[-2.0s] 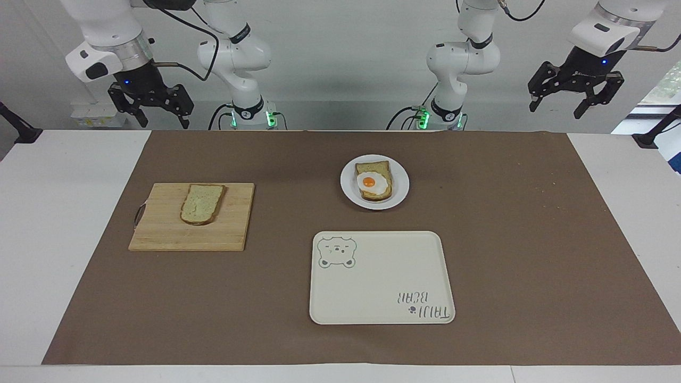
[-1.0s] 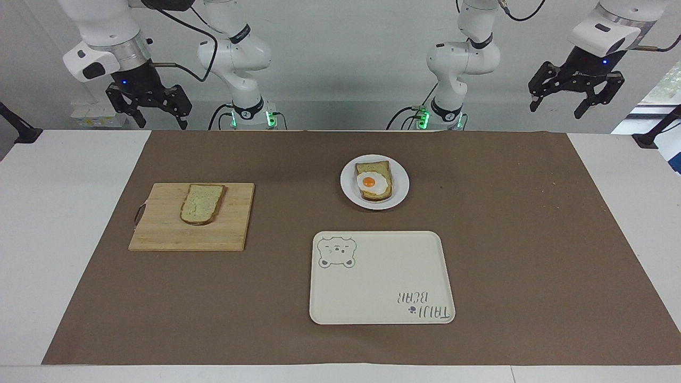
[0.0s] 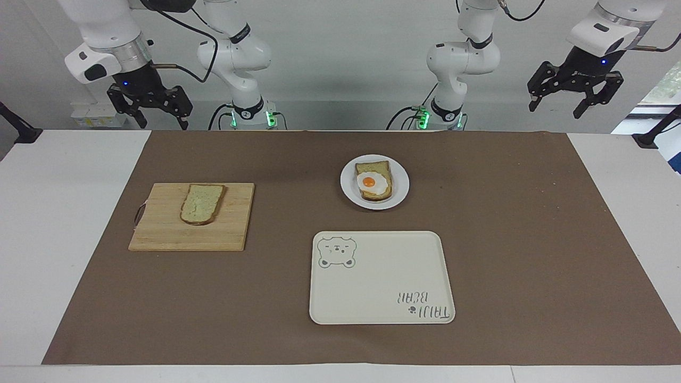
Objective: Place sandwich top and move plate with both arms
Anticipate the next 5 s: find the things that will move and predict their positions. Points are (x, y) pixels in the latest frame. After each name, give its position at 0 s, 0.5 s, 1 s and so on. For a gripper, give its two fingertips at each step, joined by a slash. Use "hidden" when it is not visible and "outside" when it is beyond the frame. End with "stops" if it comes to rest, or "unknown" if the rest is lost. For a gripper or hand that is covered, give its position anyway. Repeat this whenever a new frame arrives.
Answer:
robot's right gripper: (146, 125)/(184, 127) (146, 125)/(184, 127) (143, 125)/(181, 127) (141, 126)/(179, 128) (140, 130)/(178, 133) (142, 138)/(180, 139) (144, 148)/(181, 149) (150, 173)/(183, 173) (158, 200)/(189, 200) (163, 208)/(191, 209) (170, 213)/(197, 213)

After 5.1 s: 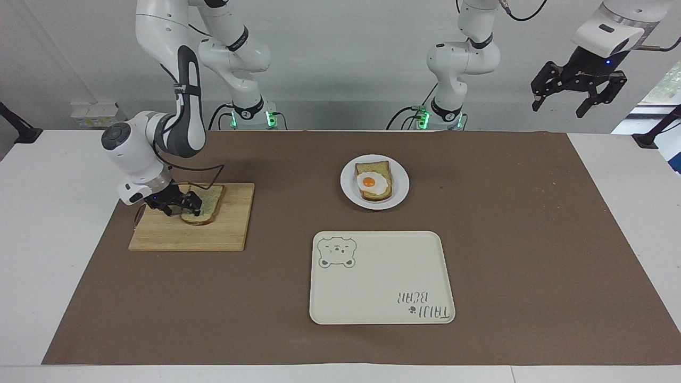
plain bread slice: (203, 203) (203, 204) (203, 204) (203, 202) (209, 189) (228, 171) (263, 167) (299, 166) (354, 173) (379, 171) (380, 171)
robot's right gripper: (170, 213)/(197, 214) (183, 216)/(193, 215) (186, 216)/(190, 215) (186, 214)/(189, 213) (186, 196)/(190, 195) (208, 181)/(212, 179) (253, 176)/(256, 174) (296, 175)/(299, 174) (345, 182)/(348, 181) (369, 180)/(373, 179) (366, 189)/(369, 188)

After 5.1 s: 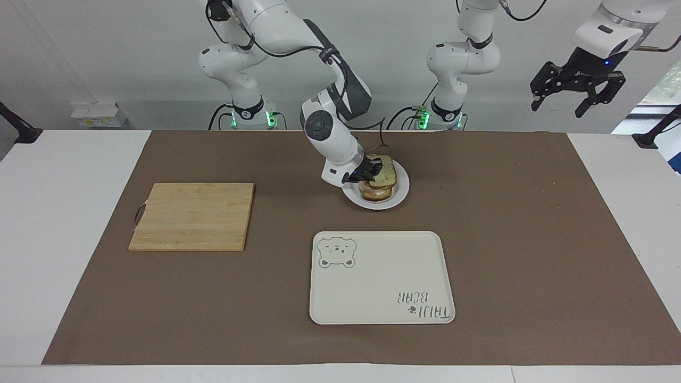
robot's left gripper: (536, 108)/(577, 113) (536, 108)/(577, 113) (535, 106)/(576, 112) (537, 105)/(577, 110) (537, 105)/(576, 111) (512, 116)/(544, 126) (481, 142)/(504, 154) (458, 155)/(475, 169) (437, 164)/(451, 179) (415, 172)/(428, 185) (406, 176)/(418, 186)
robot's right gripper: (364, 192)/(368, 190) (360, 197)/(372, 192) (339, 208)/(366, 198) (302, 209)/(331, 200) (265, 197)/(296, 190) (213, 194)/(248, 192) (188, 168)/(224, 168) (160, 141)/(197, 143) (144, 126)/(183, 128) (151, 121)/(189, 123) (153, 118)/(191, 120)

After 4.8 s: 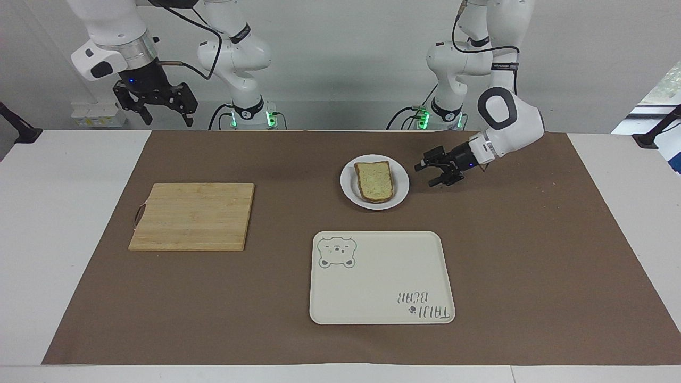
plain bread slice: (375, 181) (374, 181) (372, 180) (371, 180) (373, 179) (382, 187) (386, 216) (385, 255) (380, 270) (375, 267) (374, 265)
white round plate: (375, 182) (374, 182) (372, 181) (372, 181) (374, 180) (382, 188) (386, 217) (386, 257) (380, 271) (376, 268) (374, 266)
toast with fried egg: (373, 181) (373, 181) (371, 181) (370, 181) (373, 180) (382, 188) (386, 217) (385, 255) (380, 269) (375, 266) (374, 264)
robot's left gripper: (409, 175)/(421, 187) (400, 177)/(410, 185) (401, 180)/(403, 181) (401, 180)/(402, 180) (407, 177)/(407, 178) (417, 186)/(417, 186) (424, 216)/(424, 217) (423, 249)/(423, 250) (418, 263)/(419, 263) (411, 260)/(411, 261) (409, 256)/(415, 261)

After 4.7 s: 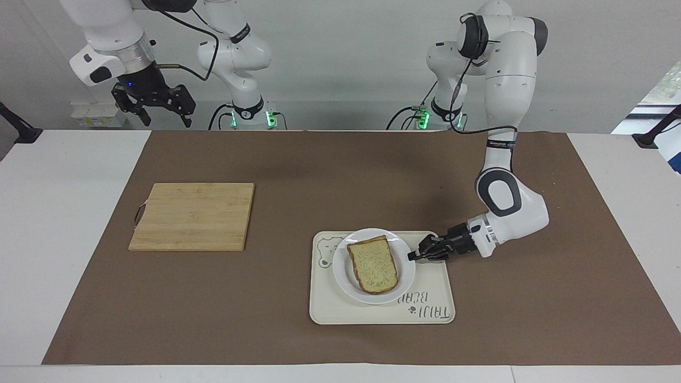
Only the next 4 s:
robot's left gripper: (410, 259)/(411, 260) (411, 252)/(423, 261) (431, 241)/(454, 252) (480, 224)/(513, 235) (529, 168)/(569, 177) (543, 119)/(584, 127) (544, 99)/(585, 105) (529, 112)/(568, 117) (523, 112)/(561, 117)

